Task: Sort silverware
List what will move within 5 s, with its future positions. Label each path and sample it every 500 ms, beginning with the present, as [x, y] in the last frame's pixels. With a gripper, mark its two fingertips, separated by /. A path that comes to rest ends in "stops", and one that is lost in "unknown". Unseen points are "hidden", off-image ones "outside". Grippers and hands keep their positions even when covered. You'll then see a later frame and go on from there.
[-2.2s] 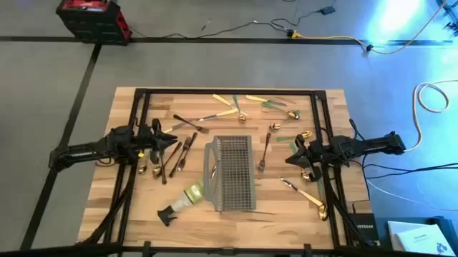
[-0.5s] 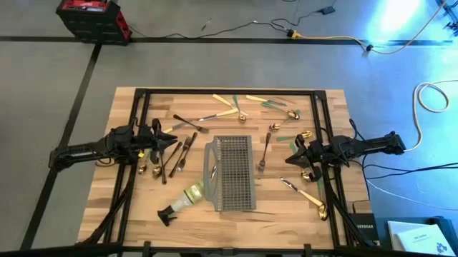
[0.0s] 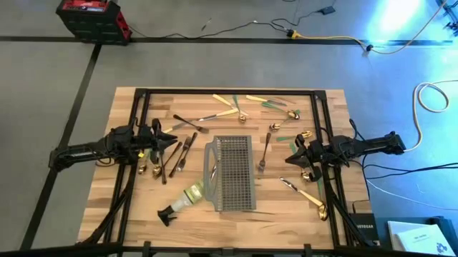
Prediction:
robot's right gripper: [285, 161]/[285, 161] [285, 161]/[285, 161] [285, 161]/[285, 161] [285, 161]/[285, 161] [288, 151]/[288, 151] [285, 146]/[285, 146] [265, 138]/[265, 138] [236, 116]/[236, 116] [195, 109]/[195, 109] [173, 123]/[173, 123] [177, 149]/[176, 148]

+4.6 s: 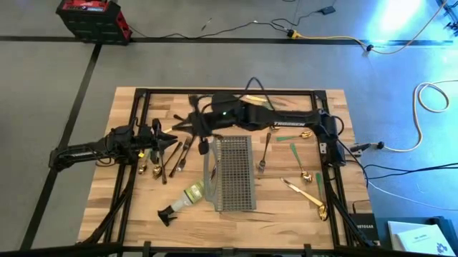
grey cutlery basket: [231, 173] [231, 173] [231, 173] [231, 173] [232, 173] [231, 175] [230, 180] [229, 180] [229, 178] [233, 176] [243, 176]
robot's right gripper: [172, 128]/[172, 128] [182, 154]/[180, 153] [199, 156]/[190, 152] [211, 159]/[201, 156] [210, 167]/[200, 164] [207, 170]/[201, 168] [206, 172]/[203, 171] [207, 167]/[204, 166] [207, 163]/[204, 162] [209, 157]/[206, 155] [215, 149]/[213, 147]

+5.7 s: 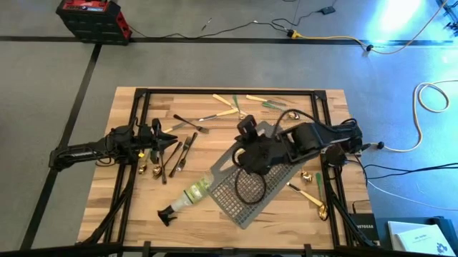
grey cutlery basket: [256, 175] [259, 183] [260, 190] [255, 192] [250, 195] [239, 201] [229, 210] [227, 209] [229, 202] [228, 193] [229, 187]
robot's right gripper: [238, 143]/[236, 140] [250, 150]/[249, 146] [253, 157]/[252, 154] [251, 159]/[251, 156] [249, 160]/[250, 157] [235, 168]/[235, 165] [226, 172]/[226, 168] [224, 170]/[225, 167] [231, 169]/[232, 167] stops

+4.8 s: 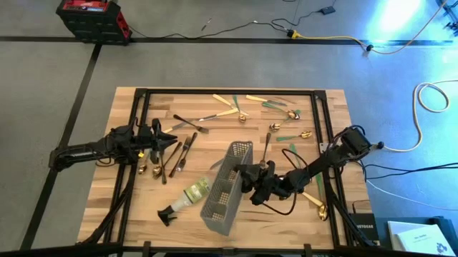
robot's right gripper: [234, 167]/[235, 166] [233, 171]/[234, 170] [233, 176]/[235, 173] [232, 178]/[233, 176] [235, 181]/[235, 178] [237, 180]/[238, 174] [241, 182]/[243, 176] [250, 181]/[253, 174] [263, 180]/[269, 171] [266, 183]/[269, 171] [277, 163]/[281, 154]

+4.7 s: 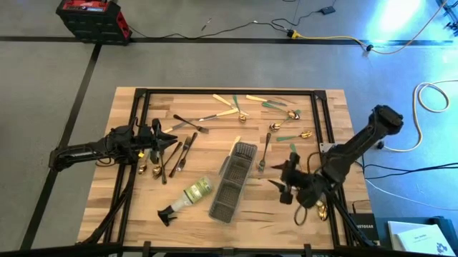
green-handled gold spoon: [301, 163] [301, 163] [301, 163] [301, 163] [301, 163] [301, 163] [301, 163] [301, 163] [302, 162] [301, 176] [284, 164]
robot's right gripper: [268, 179]/[271, 168] [279, 159]/[285, 152] [293, 186]/[299, 179] [299, 194]/[299, 182] [306, 194]/[306, 183] [307, 188]/[308, 178] [309, 182]/[310, 174] [308, 180]/[309, 174] [309, 177]/[310, 177] [311, 193]/[311, 193] [297, 174]/[297, 174]

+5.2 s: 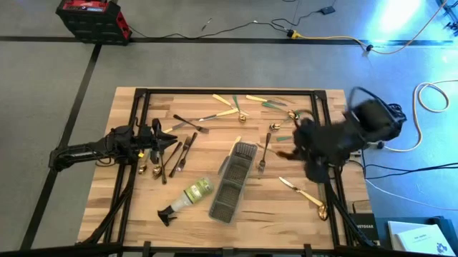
grey cutlery basket: [233, 183] [233, 183] [233, 183] [233, 180] [233, 168] [233, 161] stops
green-handled gold spoon: [273, 151] [250, 143] [243, 142] [242, 142] [243, 137] [243, 133] stops
robot's right gripper: [287, 159]/[287, 159] [256, 145]/[256, 145] [247, 141]/[247, 141] [245, 139]/[245, 139] [247, 132]/[247, 132] [248, 131]/[248, 131] [248, 133]/[247, 129] [257, 125]/[255, 118] [276, 124]/[276, 118] [282, 109]/[284, 106] [287, 110]/[292, 103]

